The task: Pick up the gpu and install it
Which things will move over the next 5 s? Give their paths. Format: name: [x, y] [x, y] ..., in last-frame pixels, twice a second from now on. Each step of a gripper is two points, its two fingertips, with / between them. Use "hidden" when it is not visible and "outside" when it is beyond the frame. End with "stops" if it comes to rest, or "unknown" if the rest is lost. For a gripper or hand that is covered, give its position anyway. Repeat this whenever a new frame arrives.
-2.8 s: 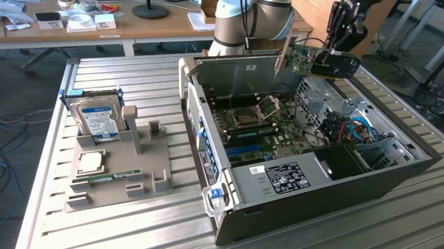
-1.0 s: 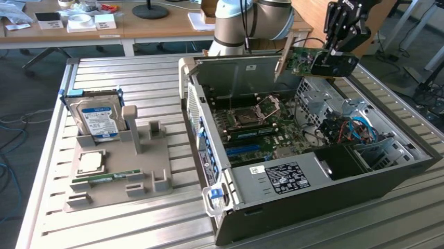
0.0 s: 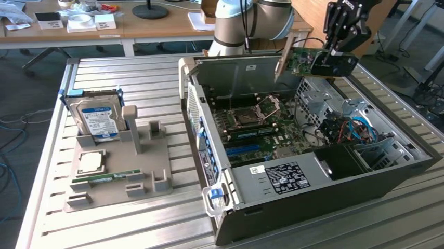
gripper: [325, 57]/[328, 62] [325, 57]/[328, 62] [325, 57]/[328, 62] [324, 57]/[328, 62] [324, 57]/[328, 62] [324, 57]/[328, 62] [324, 57]/[328, 62] [323, 57]/[328, 62] [321, 57]/[326, 62] [318, 58]/[323, 62] [315, 58]/[319, 63]

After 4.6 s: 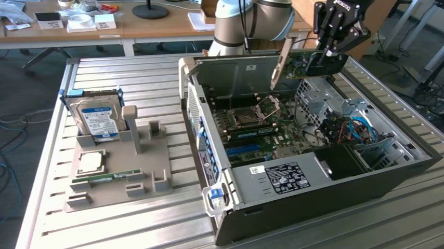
graphics card: [310, 64] [308, 65] [307, 65] [305, 66] [303, 66] [300, 66] [297, 66] stops
gripper: [317, 58]/[322, 63] [314, 58]/[319, 63] [312, 59]/[316, 63] [312, 59]/[316, 63] [311, 59]/[315, 64] [307, 59]/[312, 64] [305, 60]/[309, 64] stops

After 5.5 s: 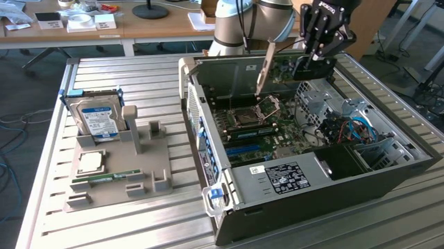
graphics card: [297, 68] [298, 69] [298, 69] [298, 69] [296, 69] [294, 70] [293, 70] [292, 73] [290, 77] [288, 80] [288, 81]
gripper: [305, 62]/[309, 67] [306, 63]/[310, 68] [306, 63]/[310, 68] [306, 63]/[310, 68] [304, 63]/[309, 68] [301, 64]/[305, 69] [301, 64]/[305, 69] [299, 67]/[304, 72] [298, 70]/[302, 76] [296, 74]/[301, 79] [295, 76]/[299, 81]

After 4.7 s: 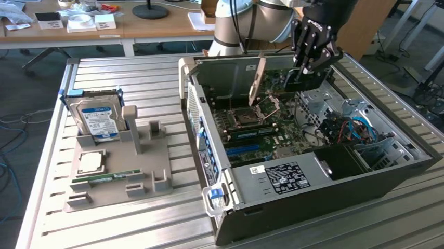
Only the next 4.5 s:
graphics card: [288, 81] [288, 82] [287, 82] [287, 83] [287, 84] [286, 86] [285, 88] [285, 89] stops
gripper: [296, 75]/[300, 80] [295, 77]/[299, 82] [295, 77]/[299, 82] [295, 77]/[299, 82] [295, 78]/[299, 83] [294, 80]/[298, 85] [293, 82]/[297, 87] [293, 83]/[297, 88] stops

